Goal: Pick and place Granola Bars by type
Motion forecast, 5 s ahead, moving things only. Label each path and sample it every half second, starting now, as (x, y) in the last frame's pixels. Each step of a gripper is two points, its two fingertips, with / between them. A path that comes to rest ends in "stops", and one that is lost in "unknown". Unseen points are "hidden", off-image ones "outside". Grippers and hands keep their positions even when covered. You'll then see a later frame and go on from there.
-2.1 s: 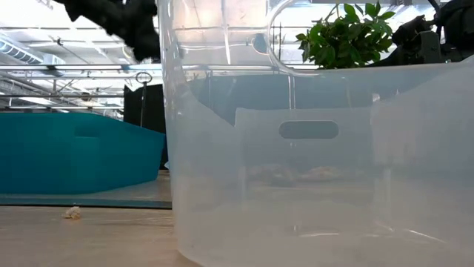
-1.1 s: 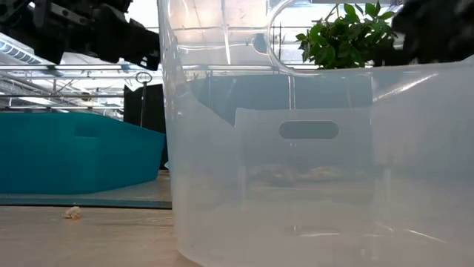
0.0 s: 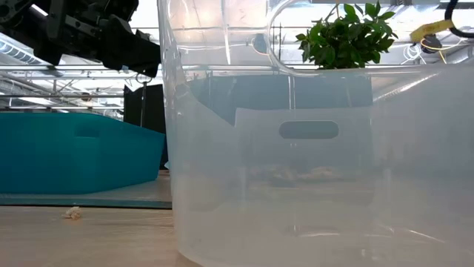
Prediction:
robot's left gripper: (171, 56)/(167, 54) (171, 56)/(167, 54) (169, 61)/(166, 59) (171, 63)/(167, 61) (170, 63)/(167, 62) (170, 63)/(167, 62) (170, 64)/(167, 62) (170, 64)/(167, 62) (171, 64)/(167, 63) (175, 61)/(171, 59) (189, 52)/(188, 50)
robot's right gripper: outside outside (421, 186)/(421, 186) (417, 165)/(414, 164) (441, 184)/(435, 186) (438, 188)/(435, 192) (446, 182)/(441, 193) (471, 194)/(466, 201) (427, 179)/(426, 179) (366, 106)/(366, 106) (325, 42)/(325, 42)

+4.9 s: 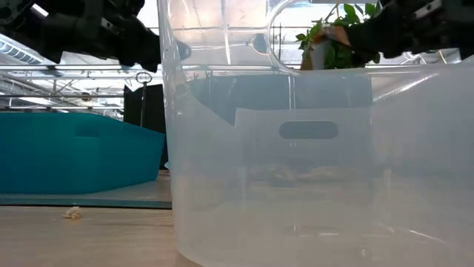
brown and white granola bar: (317, 57) (303, 58) (290, 59) (276, 59) (275, 61) (274, 62) (274, 61) (273, 59) (272, 61) (271, 64) (267, 65)
robot's left gripper: (187, 52)/(185, 50) (206, 57)/(206, 57) (244, 57)/(249, 60) (261, 48)/(266, 50) (261, 33)/(266, 35) (260, 40)/(265, 39) (262, 40)/(267, 36) (276, 41)/(282, 38) (273, 41)/(280, 40) (274, 45)/(278, 47) (275, 42)/(275, 42)
robot's right gripper: (328, 45)/(328, 45) (306, 44)/(306, 44) (285, 35)/(285, 35) (281, 47)/(281, 47) (280, 48)/(280, 48) (280, 47)/(280, 47) (280, 46)/(280, 46) (280, 42)/(280, 42) (280, 44)/(280, 44) (280, 46)/(280, 46) (279, 51)/(279, 51)

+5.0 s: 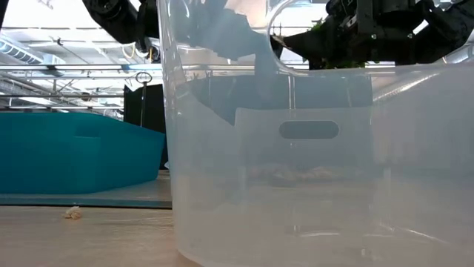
brown and white granola bar: (267, 65) (218, 57) (173, 53) (140, 59) (113, 66) (97, 59) (108, 100) hidden hidden hidden hidden
robot's left gripper: (275, 42)/(275, 42) (237, 34)/(237, 34) (165, 33)/(165, 32) (133, 42)/(134, 42) (117, 53)/(117, 53) (104, 50)/(104, 50) (115, 97)/(116, 97) (130, 132)/(130, 132) (129, 139)/(130, 139) (125, 140)/(134, 139) (148, 128)/(157, 125)
robot's right gripper: (279, 51)/(279, 51) (301, 57)/(298, 63) (341, 58)/(337, 65) (354, 67)/(349, 73) (357, 90)/(352, 95) (358, 95)/(353, 99) stops

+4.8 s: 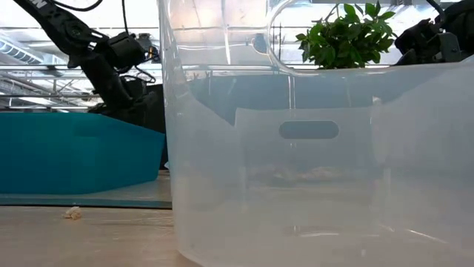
robot's left gripper: (136, 133)/(145, 132) (183, 103)/(185, 97) (191, 52)/(184, 44) (197, 66)/(193, 60) (199, 64)/(196, 59) (200, 63)/(197, 56) (199, 63)/(196, 57) (199, 64)/(197, 58) (198, 68)/(195, 62) (196, 71)/(193, 66) (196, 72)/(194, 68)
robot's right gripper: (358, 96)/(353, 100) (358, 97)/(353, 101) (401, 78)/(384, 89) outside outside outside outside (450, 191)/(450, 191) (384, 151)/(381, 151) (389, 178)/(374, 172) (395, 192)/(385, 187)

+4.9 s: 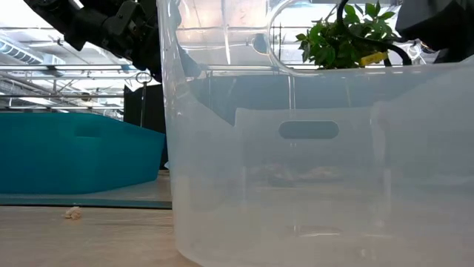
robot's left gripper: (196, 72)/(194, 68) (196, 72)/(194, 68) (198, 69)/(195, 64) (219, 58)/(216, 54) (256, 31)/(252, 25) (297, 19)/(295, 12) (299, 13)/(297, 6) (299, 27)/(299, 21) (300, 23)/(299, 10) (301, 19)/(301, 6) (307, 15)/(307, 3)
robot's right gripper: (396, 192)/(384, 186) (388, 188)/(387, 188) (332, 107)/(332, 107) (306, 36)/(305, 36) (310, 8)/(309, 8) (314, 19)/(313, 19) (308, 25)/(307, 26) stops

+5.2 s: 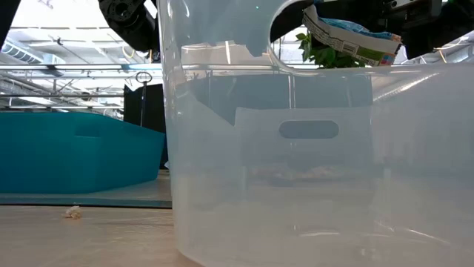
blue and white granola bar: (347, 38) (349, 36) (349, 37) (348, 37) (343, 36) (299, 41) (234, 49) (181, 58) (147, 75) (124, 97) (113, 111)
robot's left gripper: (307, 16)/(307, 3) (316, 24)/(317, 13) (316, 22)/(317, 12) (317, 16)/(317, 15) (317, 18)/(317, 17) (288, 11)/(288, 11) (205, 36)/(205, 36) (163, 46)/(163, 46) (141, 58)/(142, 58) (120, 79)/(121, 79) (108, 99)/(108, 99)
robot's right gripper: (307, 22)/(306, 22) (308, 21)/(306, 21) (308, 23)/(307, 23) (309, 23)/(308, 23) (313, 30)/(306, 33) (341, 45)/(328, 54) (351, 76)/(344, 82) (361, 78)/(354, 83) (365, 87)/(357, 91) (363, 94)/(356, 97) (363, 95)/(357, 98)

